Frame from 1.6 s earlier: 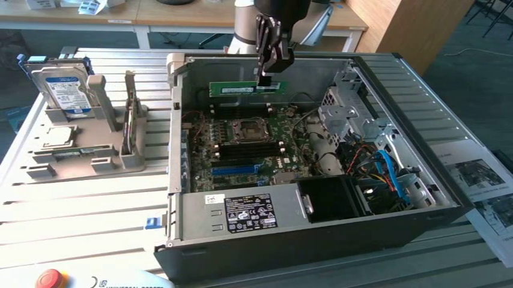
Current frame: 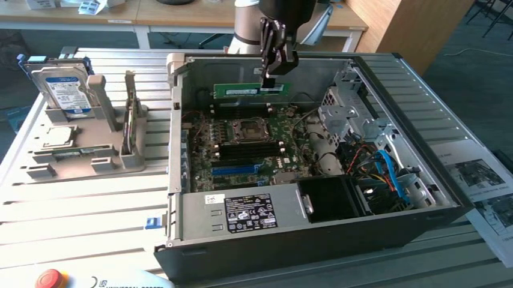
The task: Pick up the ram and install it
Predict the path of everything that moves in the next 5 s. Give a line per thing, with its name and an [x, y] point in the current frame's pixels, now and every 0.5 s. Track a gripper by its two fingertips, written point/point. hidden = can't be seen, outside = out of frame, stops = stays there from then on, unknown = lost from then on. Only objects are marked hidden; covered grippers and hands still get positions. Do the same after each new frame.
green RAM stick: [252, 90] [252, 90] [252, 90] [252, 91] [251, 93] [251, 97] [251, 101] [250, 104] [250, 108] [250, 111] [249, 114]
gripper: [265, 86]/[265, 87] [265, 86]/[265, 87] [265, 86]/[265, 87] [265, 86]/[265, 87] [265, 89]/[265, 89] [264, 92]/[264, 93] [264, 96]/[264, 97] [262, 102]/[263, 103] [262, 105]/[262, 105] [261, 108]/[262, 109] [261, 111]/[261, 112]

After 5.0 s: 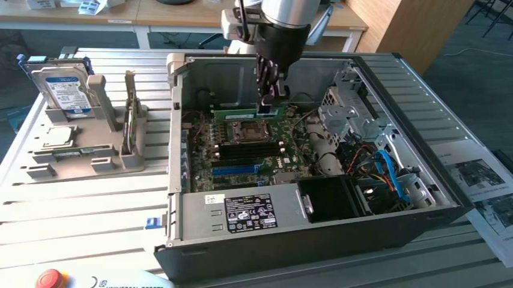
green RAM stick: [249, 114] [249, 118] [249, 122] [249, 124] [248, 126] [248, 129] [248, 131] [248, 133] stops
gripper: [261, 111]/[261, 112] [260, 114]/[261, 115] [260, 117]/[260, 118] [259, 120]/[260, 121] [259, 123]/[259, 123] [258, 125]/[259, 126] [258, 128]/[258, 128] [258, 130]/[258, 131] [257, 131]/[258, 132] [258, 131]/[259, 132] [262, 131]/[263, 132]

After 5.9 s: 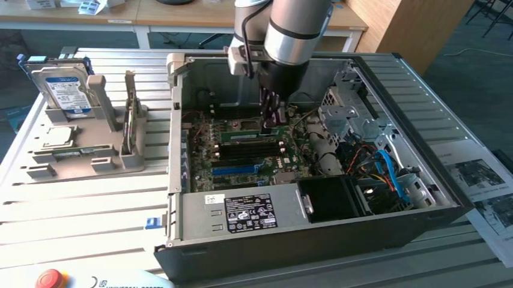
green RAM stick: [252, 135] [252, 137] [252, 138] [252, 140] [252, 141] [252, 142] [252, 143] stops
gripper: [263, 132]/[263, 133] [264, 134]/[264, 134] [263, 134]/[264, 135] [263, 137]/[263, 137] [263, 139]/[263, 140] stops

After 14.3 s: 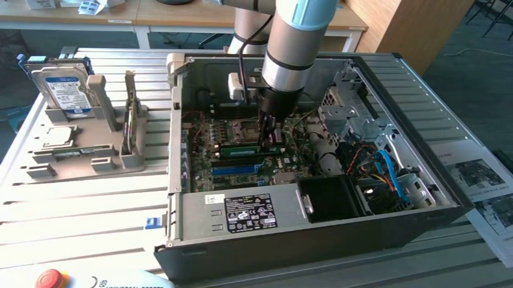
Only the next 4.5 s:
gripper: [261, 146]/[262, 152] [261, 146]/[262, 151] [262, 143]/[263, 149] [262, 140]/[264, 146] [263, 135]/[264, 141] [264, 131]/[265, 137] [265, 127]/[266, 133] [266, 123]/[267, 129] [266, 119]/[268, 125] [267, 116]/[269, 122]

